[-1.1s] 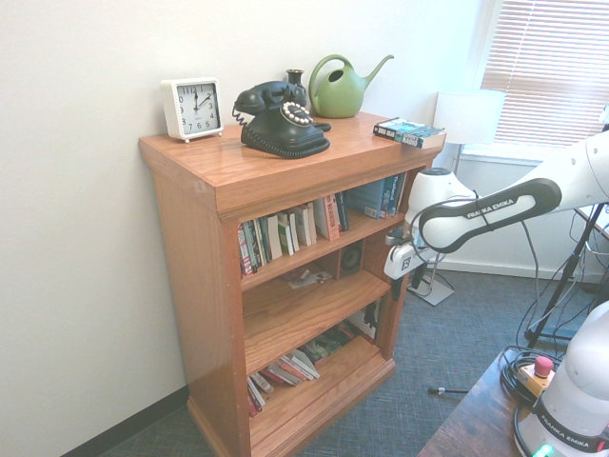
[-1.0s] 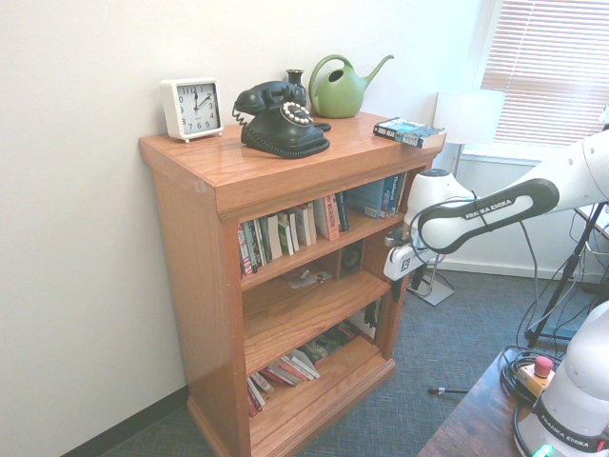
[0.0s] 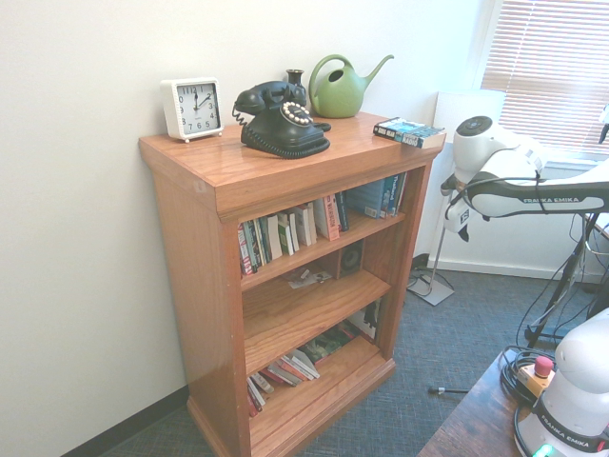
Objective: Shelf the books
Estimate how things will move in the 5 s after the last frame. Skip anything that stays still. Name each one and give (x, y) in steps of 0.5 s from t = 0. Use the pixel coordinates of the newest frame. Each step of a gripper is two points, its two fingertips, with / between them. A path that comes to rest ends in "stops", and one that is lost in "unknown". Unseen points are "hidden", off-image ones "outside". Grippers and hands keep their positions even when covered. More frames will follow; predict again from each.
blue paperback book: (409, 133) (409, 133) (409, 133) (409, 133) (409, 133) (409, 133) hidden hidden hidden hidden (439, 153)
robot gripper: (467, 241)/(487, 222) (478, 196)/(489, 173) (456, 163)/(460, 135) (442, 158)/(445, 130) (428, 153)/(431, 125) (423, 149)/(426, 123) (424, 146)/(426, 124) (424, 141)/(426, 130) (427, 137)/(430, 127) (440, 131)/(445, 122) (443, 157)/(450, 150)

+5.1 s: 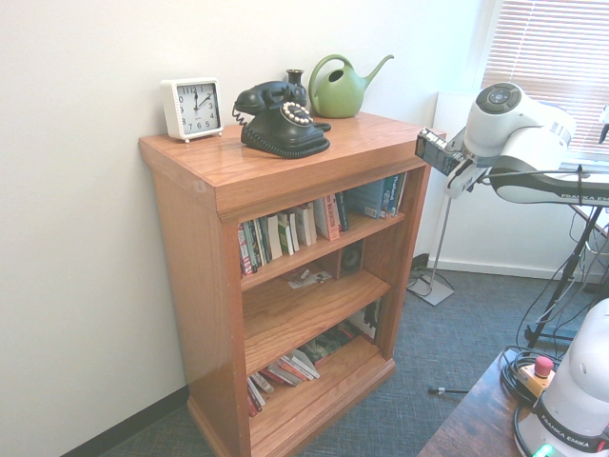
blue paperback book: (439, 153) (435, 188) (410, 205) (392, 206) (381, 207) (373, 209) (364, 209) (356, 207) (352, 206) (349, 206) (346, 205)
robot gripper: (443, 162)/(451, 156) (438, 194)/(445, 189) (413, 211)/(421, 207) (395, 212)/(403, 207) (384, 213)/(391, 208) (376, 215)/(384, 210) (367, 215)/(375, 210) (358, 213)/(365, 208) (352, 212)/(360, 207) (349, 211)/(358, 207) (346, 210)/(355, 206)

